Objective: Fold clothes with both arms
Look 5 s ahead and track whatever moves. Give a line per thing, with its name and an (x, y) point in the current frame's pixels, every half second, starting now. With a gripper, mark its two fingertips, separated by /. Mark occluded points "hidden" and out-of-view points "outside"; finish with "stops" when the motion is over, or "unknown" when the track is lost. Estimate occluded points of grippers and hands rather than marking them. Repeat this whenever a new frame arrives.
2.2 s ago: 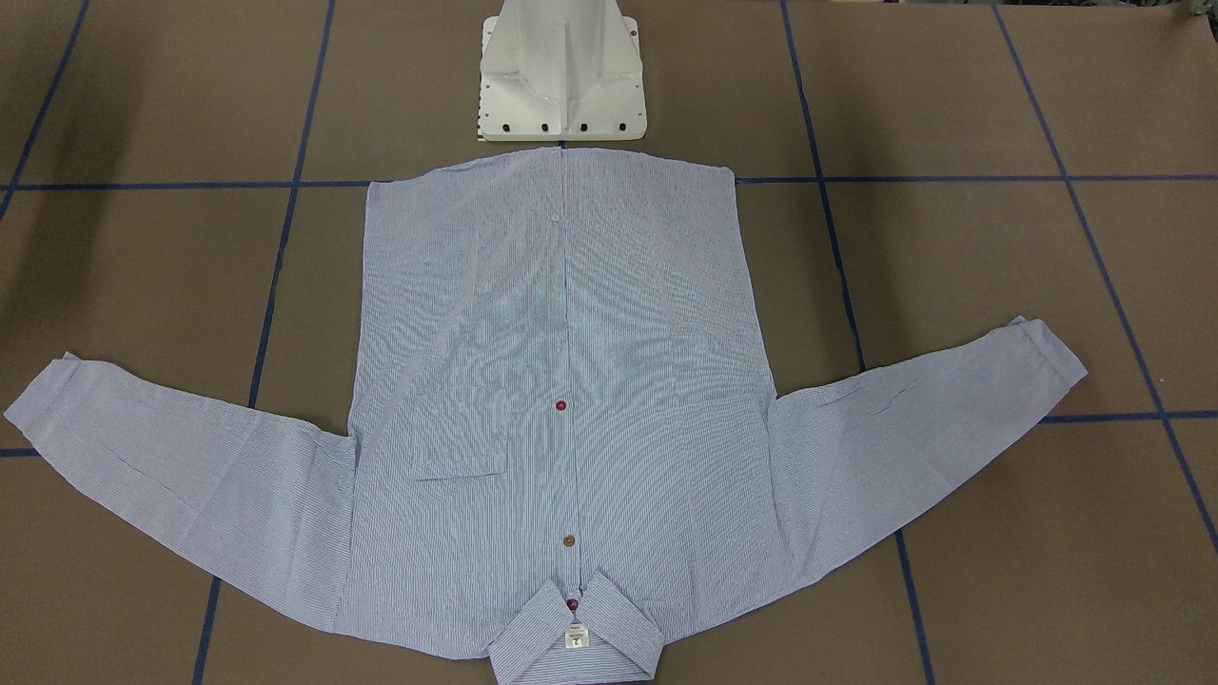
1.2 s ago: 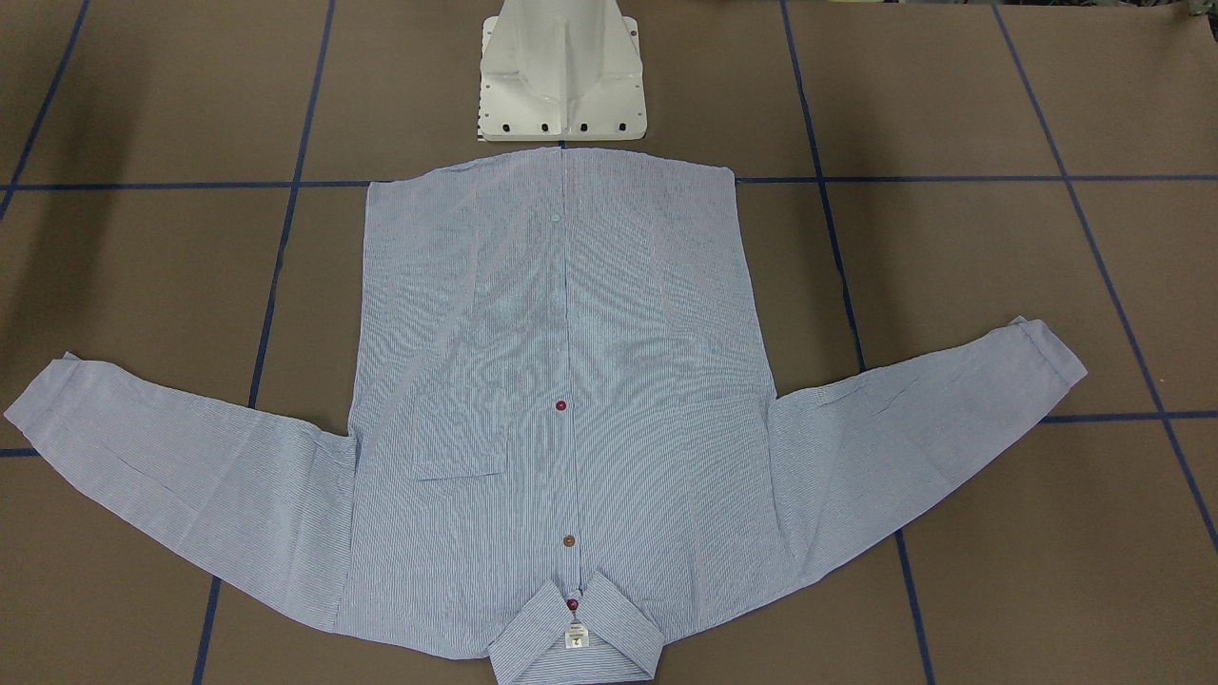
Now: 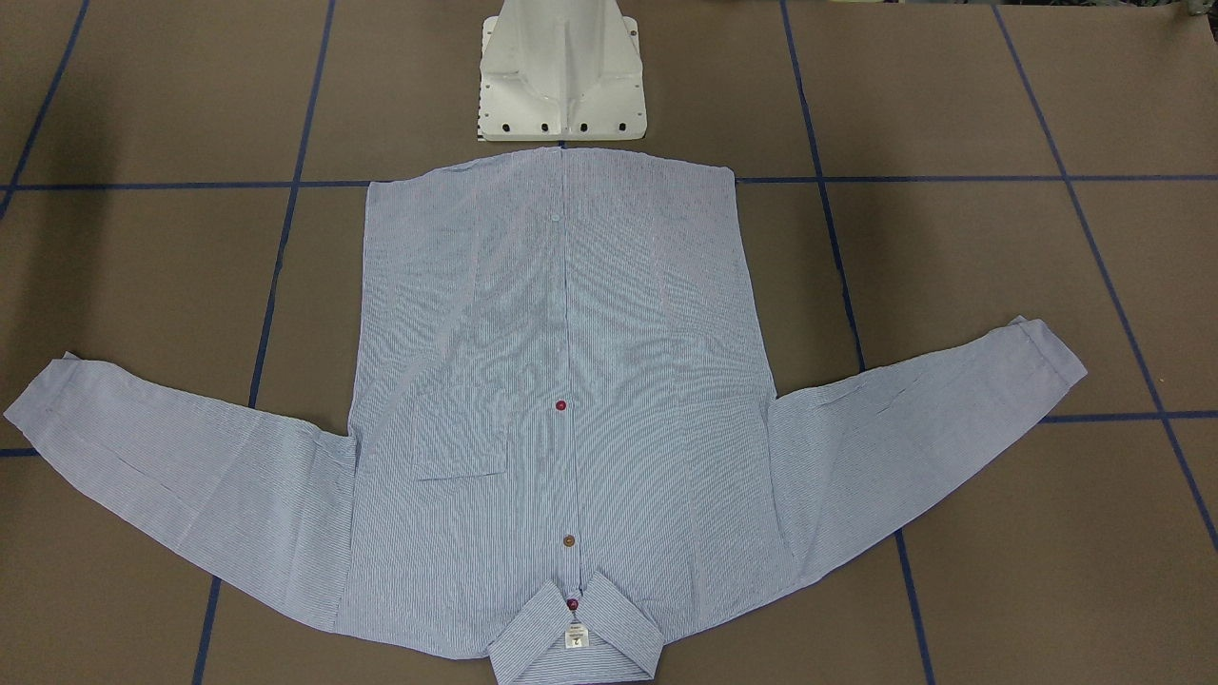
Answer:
light blue striped shirt: (558, 422) (558, 422) (558, 422) (558, 422) (558, 422) (558, 422) (558, 422) (563, 423) (572, 424) (583, 424) (611, 419)
robot's right gripper: outside outside (62, 354)/outside (71, 370)/(25, 367) (66, 376)/(26, 371) (71, 374)/(35, 370) (76, 373)/(46, 370) (66, 373)/(66, 373) (86, 392)/(86, 392) (257, 438)/(257, 438) (498, 444)/(497, 444)

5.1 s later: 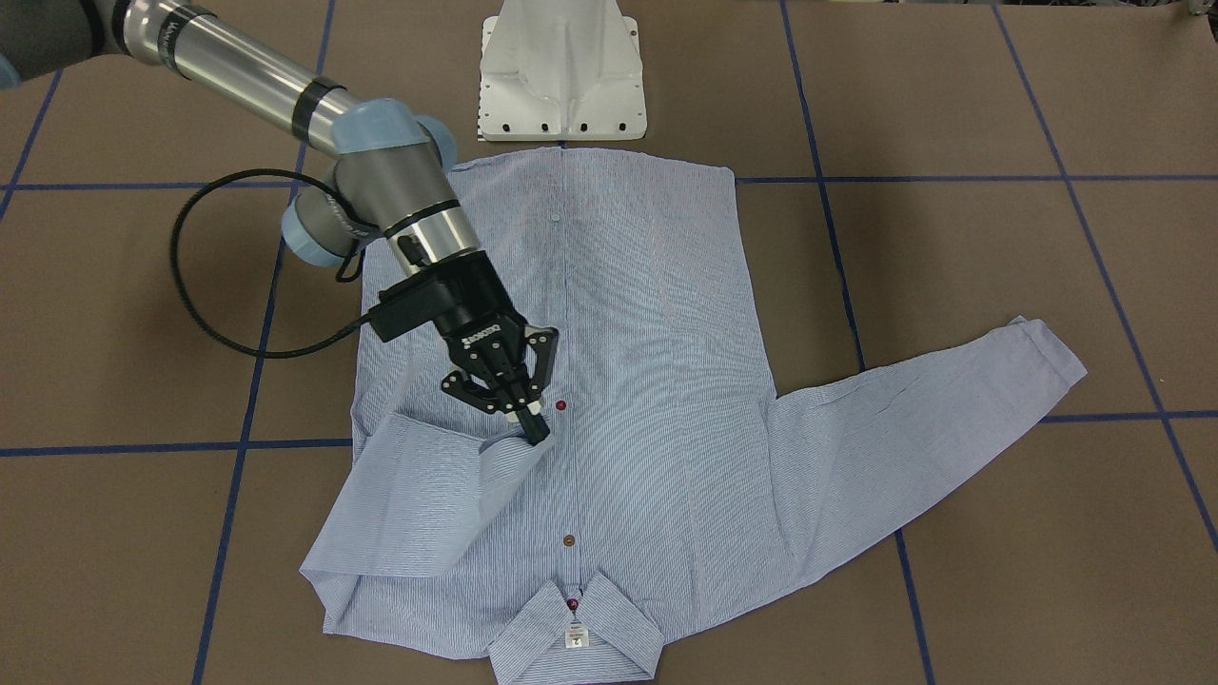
robot's left gripper: outside outside outside outside outside outside/(1162, 297) (1162, 329)/(1099, 304) (1093, 324)/(1047, 308) (1058, 329)/(1025, 320) (1050, 330)/(1019, 322) (1039, 332)/(1020, 328)
robot's right gripper: (538, 442)/(538, 442) (651, 425)/(650, 425) (668, 405)/(667, 405) (727, 374)/(670, 377) (663, 412)/(581, 406) (422, 379)/(328, 378) (134, 338)/(23, 353) outside outside stops

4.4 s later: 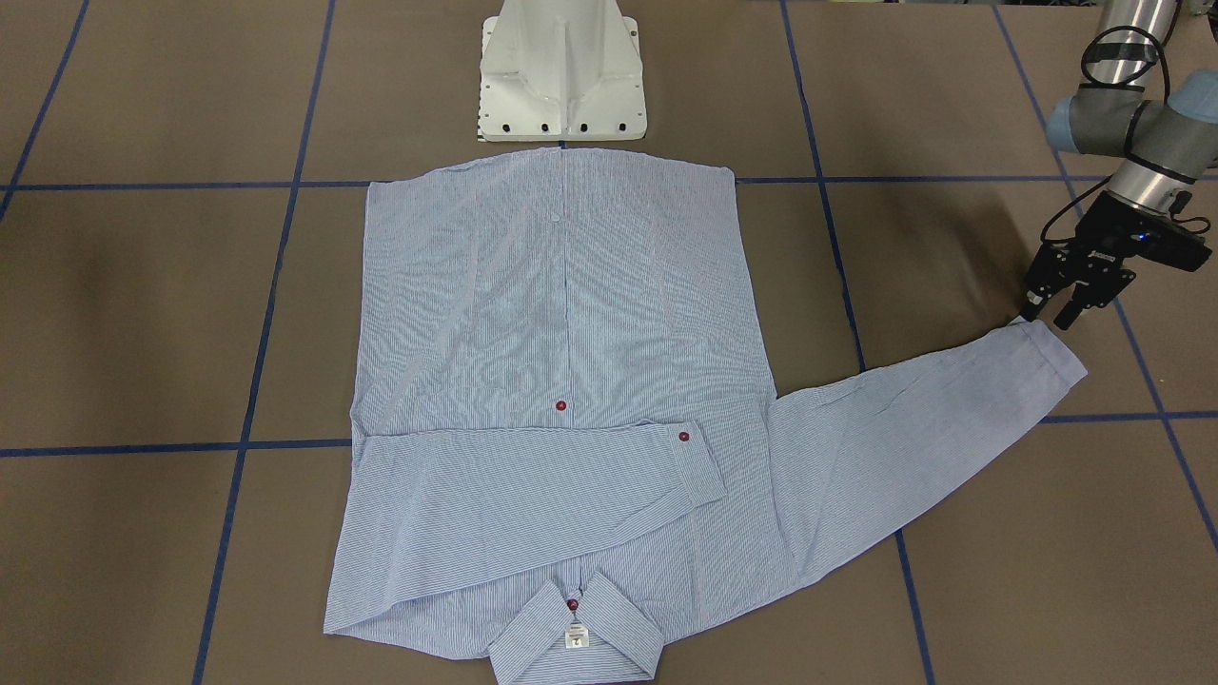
light blue striped shirt: (620, 419) (620, 419) (620, 419) (616, 419) (604, 417) (582, 415) (571, 412) (561, 409) stops
robot's left gripper: (1052, 329)/(1020, 321) (1041, 332)/(1019, 327) (1030, 330)/(1029, 330) (1005, 326)/(1005, 326) (925, 341)/(925, 341) (752, 331)/(752, 331) (568, 320)/(568, 320) (513, 343)/(513, 343) (507, 343)/(486, 329) (537, 334)/(478, 298) (610, 276)/(547, 238)
robot's right gripper: outside outside outside outside outside outside outside outside outside outside (59, 257)/outside

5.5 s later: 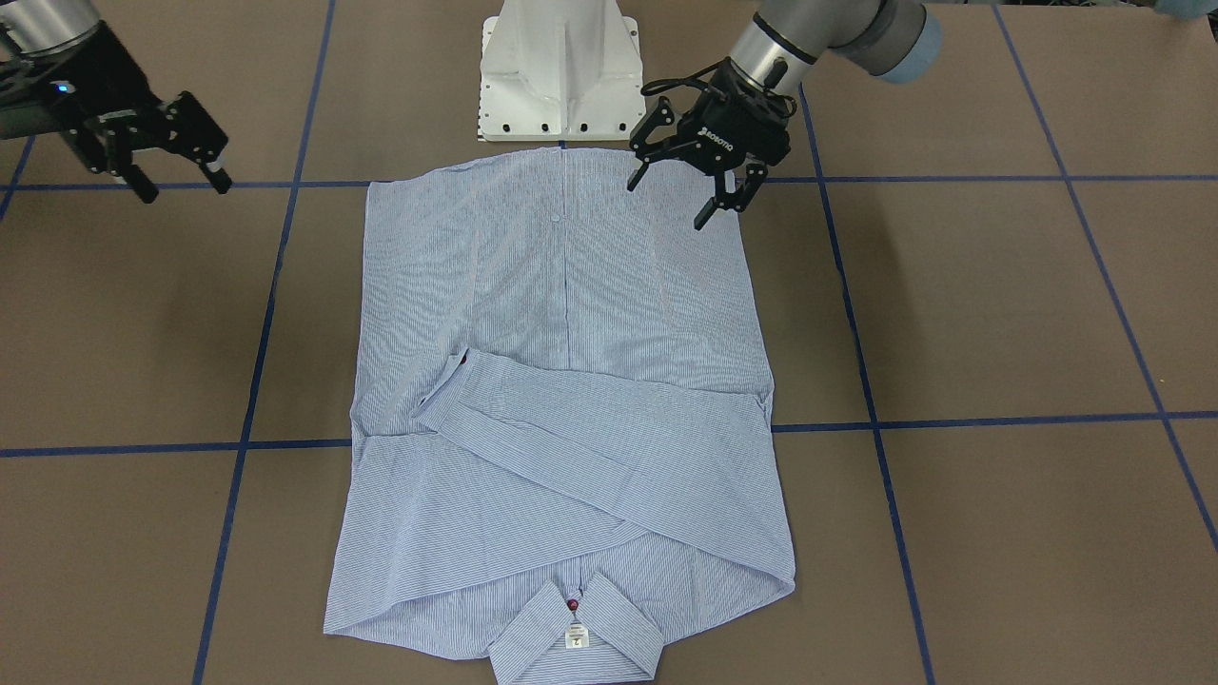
robot's left gripper: (697, 227)/(636, 192) (739, 197)/(683, 175) (739, 187)/(687, 176) (735, 195)/(701, 189) (736, 192)/(706, 188) (735, 187)/(705, 185) (736, 187)/(707, 185) (730, 188)/(715, 187) (731, 188)/(717, 187) (726, 187)/(722, 187) (721, 184)/(721, 184)
robot's right gripper: (235, 190)/(167, 199) (314, 169)/(251, 172) (327, 163)/(265, 167) stops

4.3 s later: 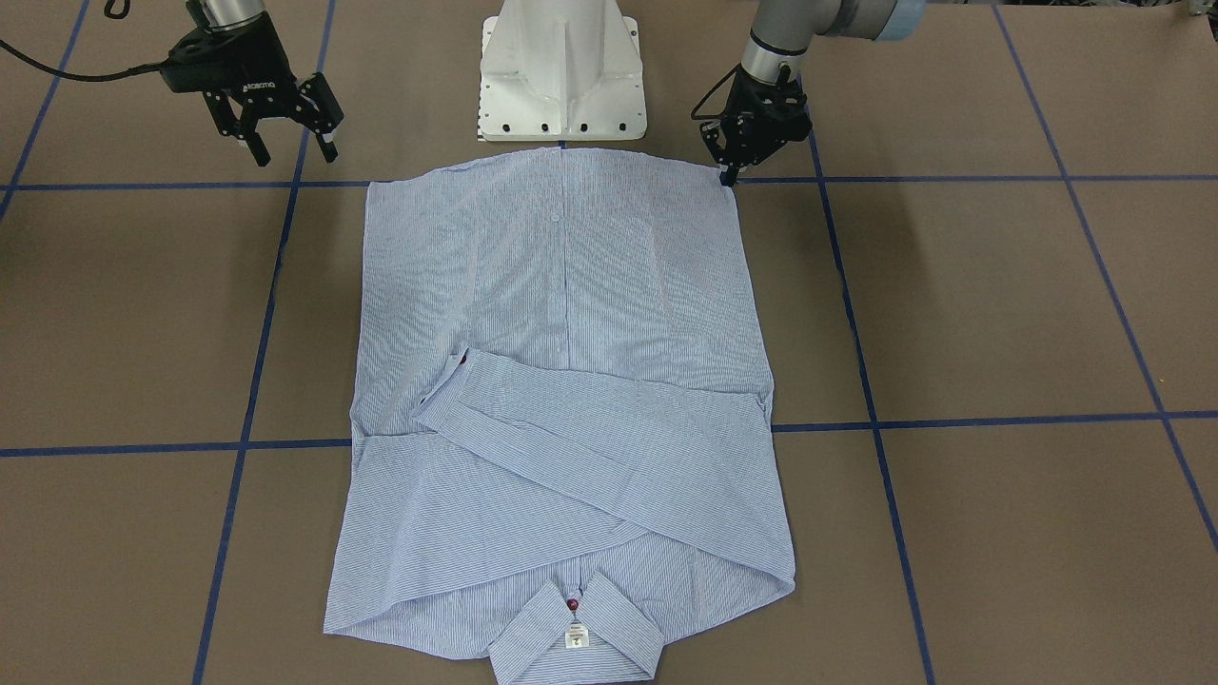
light blue striped shirt: (561, 409) (561, 409) (561, 409) (561, 409) (561, 409) (561, 409) (561, 409) (560, 404) (550, 356) (543, 311) (546, 290)
robot's left gripper: (727, 187)/(721, 187) (724, 186)/(723, 186) (716, 181)/(716, 181) (714, 182)/(714, 182) (714, 184)/(714, 184) (714, 183)/(714, 183) (713, 181)/(713, 180) (712, 179)/(712, 179) (706, 155)/(706, 155) (722, 36)/(722, 36) (714, 80)/(714, 80)
robot's right gripper: (332, 163)/(270, 167) (331, 164)/(269, 167) (334, 166)/(276, 167) (344, 176)/(312, 175) (370, 190)/(339, 189) (384, 195)/(355, 195) (387, 197)/(363, 198) (378, 198)/(370, 197) (365, 171)/(365, 171) (330, 61)/(329, 61) (318, 85)/(317, 85)

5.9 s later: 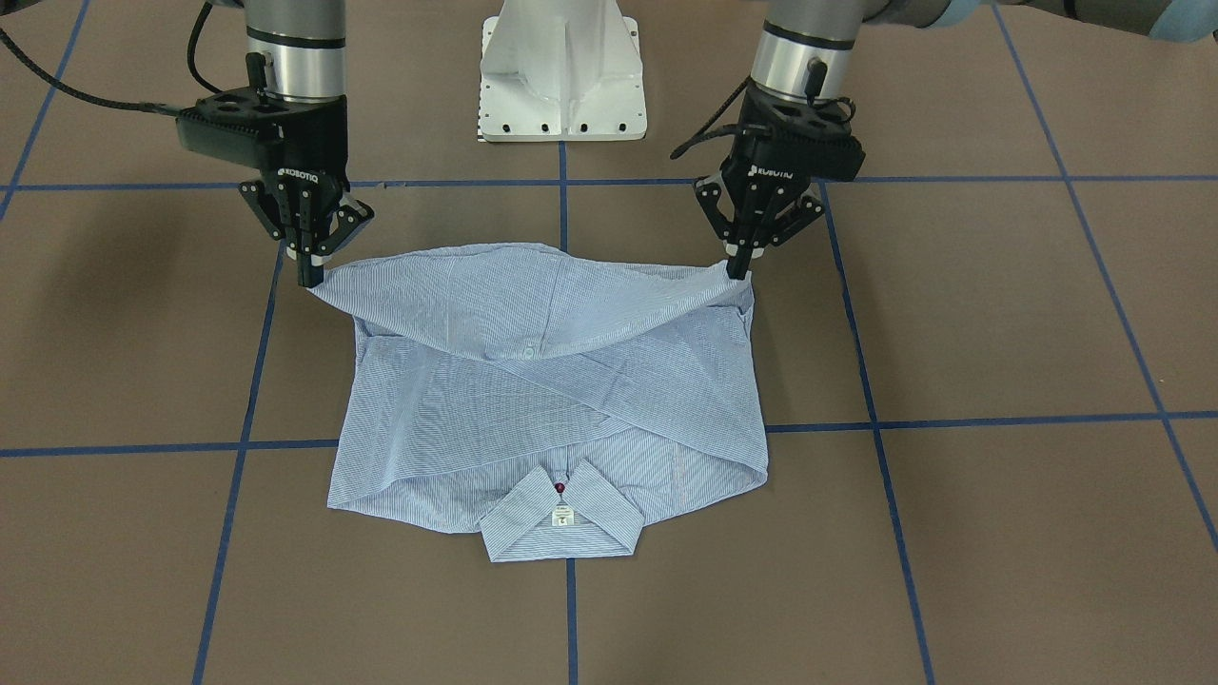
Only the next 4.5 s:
light blue striped shirt: (550, 394) (549, 400) (549, 406) (548, 413) (550, 414) stops
robot's left gripper: (734, 279)/(734, 279) (732, 405)/(731, 405) (741, 466)/(741, 466) (758, 477)/(758, 476) (768, 478)/(767, 478) (776, 476)/(776, 476) (784, 477)/(784, 477) (806, 481)/(781, 472) (847, 455)/(774, 424) (815, 347)/(754, 318)
robot's right gripper: (313, 287)/(312, 286) (325, 384)/(324, 383) (320, 469)/(319, 468) (301, 485)/(300, 485) (324, 489)/(323, 489) (337, 487)/(336, 487) (319, 489)/(318, 489) (314, 493)/(302, 492) (335, 484)/(266, 475) (341, 478)/(267, 470)

